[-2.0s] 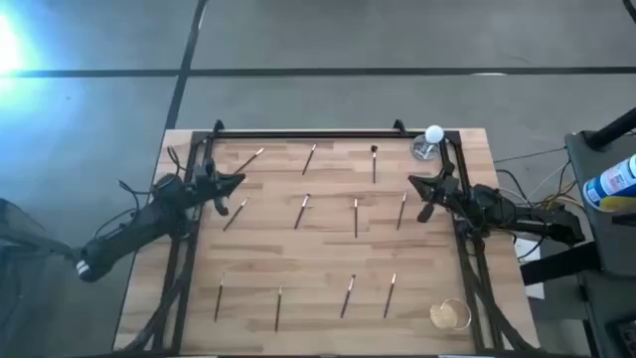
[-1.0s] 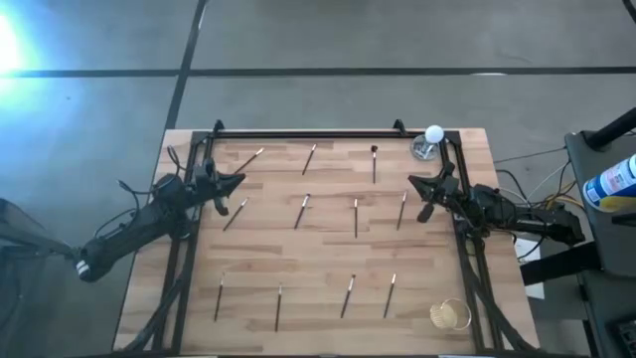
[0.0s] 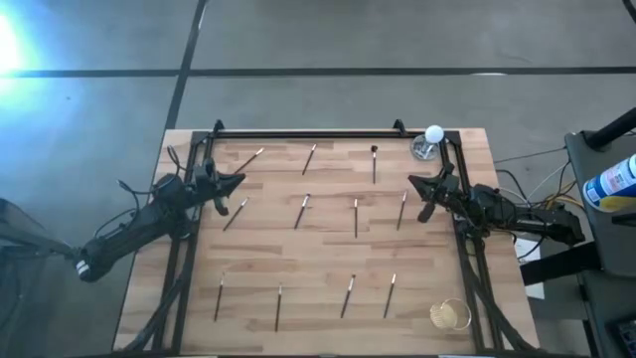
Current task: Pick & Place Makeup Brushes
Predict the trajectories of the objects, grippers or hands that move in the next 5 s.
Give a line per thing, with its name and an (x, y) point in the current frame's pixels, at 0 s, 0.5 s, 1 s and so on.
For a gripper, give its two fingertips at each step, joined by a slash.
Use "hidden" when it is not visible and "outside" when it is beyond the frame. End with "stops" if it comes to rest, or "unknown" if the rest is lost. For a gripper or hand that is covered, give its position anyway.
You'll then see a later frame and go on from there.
slim black makeup brush: (401, 211) (401, 211) (401, 211) (401, 211) (401, 211) (401, 211) (401, 211) hidden hidden (391, 251) (362, 259)
robot's right gripper: (408, 177)/(408, 177) (416, 170)/(416, 170) (406, 175)/(406, 175) (412, 196)/(414, 196) (405, 190)/(412, 191) (404, 189)/(409, 189) (406, 191)/(407, 191) (408, 195)/(408, 195) (411, 221)/(411, 221) (426, 252)/(426, 252) (422, 248)/(422, 248)

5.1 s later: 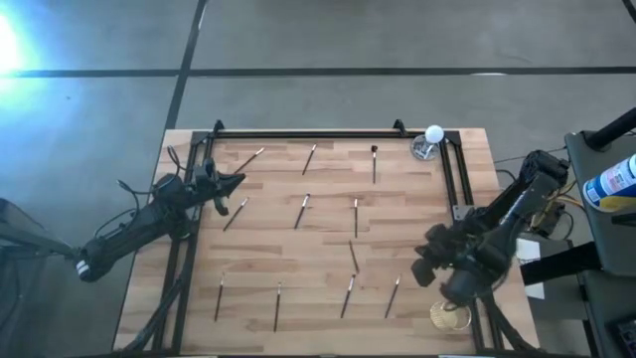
slim black makeup brush: (355, 261) (347, 265) (344, 266) (346, 267) (353, 263) (354, 255) (333, 229) (306, 200) (288, 186) (280, 179) (280, 179)
slim black makeup brush: (220, 297) (220, 297) (220, 297) (221, 297) (225, 297) (229, 297) (233, 298) (238, 299) (242, 300) (248, 301) (254, 303)
robot's left gripper: (247, 179)/(247, 179) (247, 179)/(247, 179) (246, 177)/(246, 177) (248, 180)/(248, 180) (250, 191)/(250, 191) (256, 201)/(256, 202) (257, 198)/(257, 203) (259, 202)/(258, 207) (261, 198)/(259, 203) (276, 195)/(274, 202) (283, 194)/(281, 200)
robot's right gripper: (415, 251)/(415, 251) (376, 256)/(382, 250) (343, 250)/(349, 244) (339, 248)/(342, 244) (340, 245)/(342, 244) (340, 242)/(340, 242) (320, 220)/(320, 220) (288, 184)/(288, 184) (283, 160)/(283, 160) stops

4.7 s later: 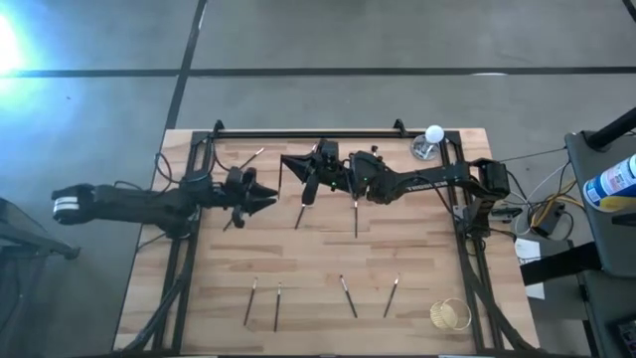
slim black makeup brush: (280, 179) (280, 179) (282, 180) (285, 185) (294, 203) (300, 205) (303, 200) (303, 200) (315, 207) (354, 231) (405, 265)
slim black makeup brush: (250, 301) (256, 303) (262, 304) (267, 306) stops
robot's left gripper: (278, 193)/(276, 199) (285, 195)/(284, 199) (278, 198)/(278, 198) (274, 206)/(274, 206) (283, 226)/(283, 226) (291, 220)/(291, 220) (290, 218)/(290, 218) (291, 218)/(291, 218) (289, 203)/(290, 206) (301, 196)/(301, 198) (305, 193)/(305, 196)
robot's right gripper: (284, 157)/(284, 157) (284, 156)/(284, 156) (285, 157)/(285, 156) (316, 175)/(320, 166) (317, 209)/(317, 197) (309, 215)/(307, 205) (305, 207)/(303, 201) (304, 207)/(304, 206) (317, 210)/(317, 210) (368, 229)/(368, 229) (404, 271)/(405, 270)

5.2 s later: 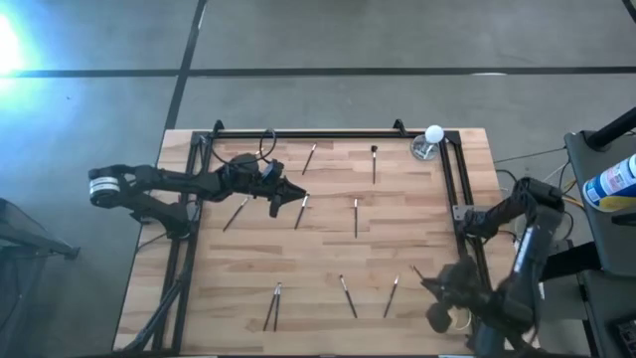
slim black makeup brush: (422, 278) (432, 290) (433, 291) (433, 294) (413, 291) (381, 292) (367, 299) (360, 301) stops
robot's right gripper: (424, 282)/(424, 282) (434, 294)/(434, 293) (436, 295)/(436, 294) (437, 300)/(439, 297) (440, 303)/(441, 303) (408, 289)/(412, 287) (374, 268)/(382, 266) (378, 268)/(384, 268) (379, 261)/(384, 261) (377, 264)/(382, 264) (377, 266)/(377, 266)

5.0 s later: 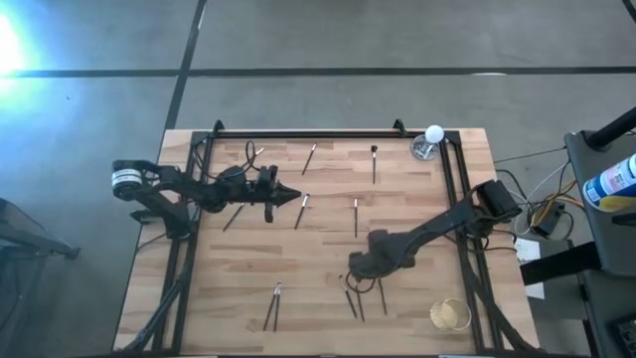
robot's right gripper: (377, 266)/(377, 266) (378, 263)/(378, 263) (408, 266)/(408, 266) (424, 273)/(424, 273) (437, 289)/(437, 289) (439, 293)/(439, 293) (440, 293)/(440, 293) (433, 291)/(433, 291) (434, 290)/(434, 289) (448, 302)/(452, 295) (452, 306)/(454, 295)

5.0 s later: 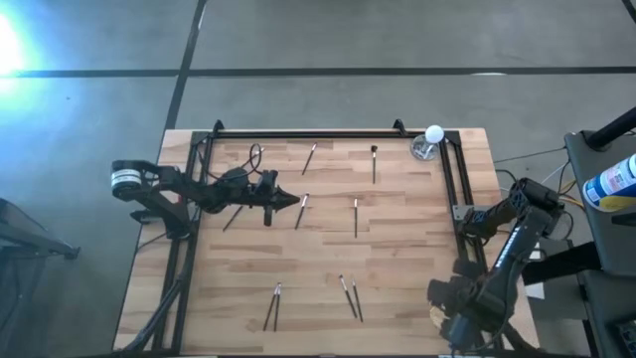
gold wire cup: (450, 315) (450, 315) (447, 313) (437, 307) (431, 305) stops
robot's left gripper: (300, 200)/(300, 200) (300, 200)/(300, 200) (300, 200)/(300, 200) (300, 200)/(300, 200) (300, 201)/(300, 201) (300, 201)/(300, 201) (299, 203)/(299, 203) (300, 202)/(300, 202) (303, 190)/(308, 194) (304, 189)/(311, 193) (304, 195)/(307, 197)
robot's right gripper: (452, 306)/(454, 295) (452, 305)/(453, 294) (453, 301)/(453, 299) (444, 298)/(444, 298) (437, 294)/(437, 293) (432, 295)/(433, 287) (408, 263)/(408, 262) (349, 226)/(349, 226) (351, 205)/(351, 205) stops

